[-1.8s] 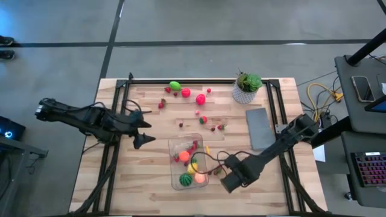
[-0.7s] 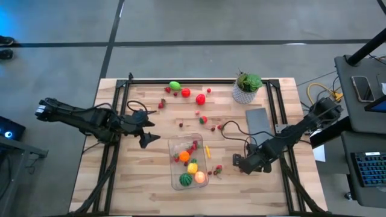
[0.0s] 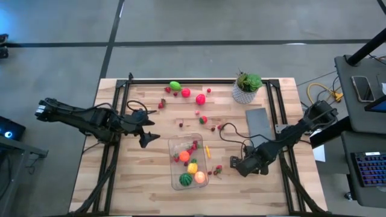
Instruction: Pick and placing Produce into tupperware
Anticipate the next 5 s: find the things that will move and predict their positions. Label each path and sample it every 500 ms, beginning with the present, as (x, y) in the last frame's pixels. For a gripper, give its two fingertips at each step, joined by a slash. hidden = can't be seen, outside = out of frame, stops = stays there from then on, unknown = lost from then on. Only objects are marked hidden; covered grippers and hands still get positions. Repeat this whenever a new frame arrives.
robot's left gripper: (155, 124)/(160, 136) (154, 123)/(159, 135) (154, 123)/(159, 135) (155, 123)/(160, 135) (157, 121)/(161, 133) (160, 124)/(164, 136) (156, 115)/(163, 123) (152, 105)/(159, 113) (156, 102)/(163, 109) stops
robot's right gripper: (237, 169)/(245, 171) (238, 170)/(244, 171) (232, 168)/(236, 169) (204, 148)/(207, 147) (188, 156)/(193, 153) (199, 131)/(208, 126) (214, 121)/(224, 116) (231, 113)/(242, 109) (243, 111)/(254, 109) stops

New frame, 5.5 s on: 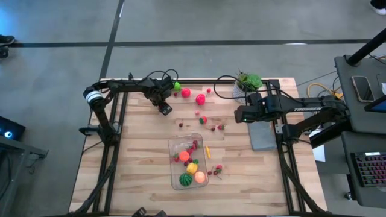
red strawberry with green top: hidden hidden (173, 117) (176, 141) hidden hidden (179, 148) stops
robot's left gripper: (159, 105)/(163, 109) (159, 106)/(162, 109) (172, 115)/(174, 119) (178, 140)/(179, 145) (179, 145)/(181, 153) (178, 138)/(183, 144) (161, 124)/(168, 128) (153, 121)/(161, 125) stops
robot's right gripper: (244, 113)/(253, 111) (244, 113)/(253, 111) (237, 118)/(246, 117) (234, 128)/(243, 128) (233, 151)/(240, 145) (227, 149)/(233, 142) (210, 146)/(216, 140) (206, 151)/(213, 146) stops

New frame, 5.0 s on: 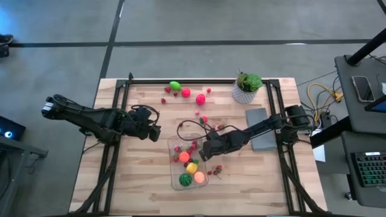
toy peach: (199, 177) (190, 181) (194, 183) stops
robot's left gripper: (153, 121)/(160, 126) (153, 122)/(161, 127) (153, 121)/(161, 127) (153, 121)/(161, 127) (154, 121)/(161, 127) (155, 122)/(162, 127) (158, 123)/(165, 128) (151, 122)/(159, 126) (147, 110)/(156, 113) (156, 98)/(163, 100) (160, 102)/(167, 104)
robot's right gripper: (205, 152)/(212, 148) (202, 154)/(209, 149) (204, 150)/(209, 147) (207, 149)/(210, 147) (210, 155)/(212, 153) (208, 154)/(209, 154) (196, 152)/(197, 151) (185, 157)/(187, 152) (201, 123)/(207, 118) (205, 116)/(212, 112) (206, 119)/(213, 115)

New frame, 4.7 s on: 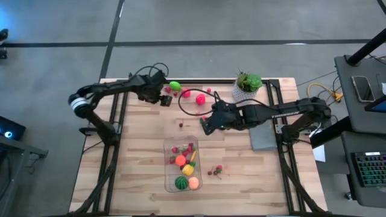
small dark red berry: hidden (163, 101) (163, 101) (163, 101) hidden (171, 127) (177, 145) (180, 149) stops
robot's left gripper: (157, 102)/(165, 104) (160, 101)/(168, 102) (159, 100)/(166, 101) (160, 100)/(165, 101) (164, 99)/(166, 100) (170, 126)/(171, 128) (171, 145)/(176, 150) (166, 127)/(173, 134) (161, 120)/(167, 128) stops
robot's right gripper: (206, 118)/(213, 114) (206, 119)/(213, 115) (206, 119)/(213, 115) (206, 119)/(213, 115) (207, 119)/(214, 116) (206, 125)/(213, 120) (207, 131)/(213, 126) (222, 130)/(228, 126) (219, 129)/(224, 124) stops

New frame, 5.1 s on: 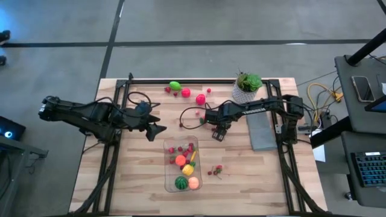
red strawberry with green top: hidden (209, 134) (200, 148) (192, 159) stops
robot's left gripper: (160, 120)/(166, 127) (160, 120)/(167, 127) (160, 119)/(166, 125) (159, 119)/(166, 125) (162, 126)/(168, 133) (150, 96)/(159, 100) (156, 91)/(164, 93) (163, 87)/(171, 90) stops
robot's right gripper: (221, 130)/(223, 126) (209, 138)/(211, 134) (192, 149)/(193, 145) (199, 151)/(202, 142) (216, 139)/(222, 130) (218, 128)/(225, 121) (221, 123)/(230, 117) (222, 121)/(231, 115) stops

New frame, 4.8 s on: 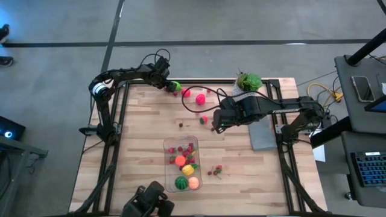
dark red strawberry: hidden hidden hidden (177, 121) hidden (176, 171) stops
robot's left gripper: (164, 87)/(171, 89) (165, 90)/(169, 92) (168, 86)/(172, 88) (176, 109)/(178, 111) (176, 147)/(179, 151) (168, 154)/(173, 162) (167, 152)/(171, 160) (165, 148)/(169, 156) (166, 145)/(170, 153) stops
robot's right gripper: (222, 119)/(232, 114) (223, 119)/(232, 113) (223, 119)/(232, 112) (223, 117)/(231, 109) (226, 118)/(234, 110) (231, 137)/(237, 127) (224, 168)/(227, 157) (225, 169)/(226, 155) (223, 171)/(222, 156) stops

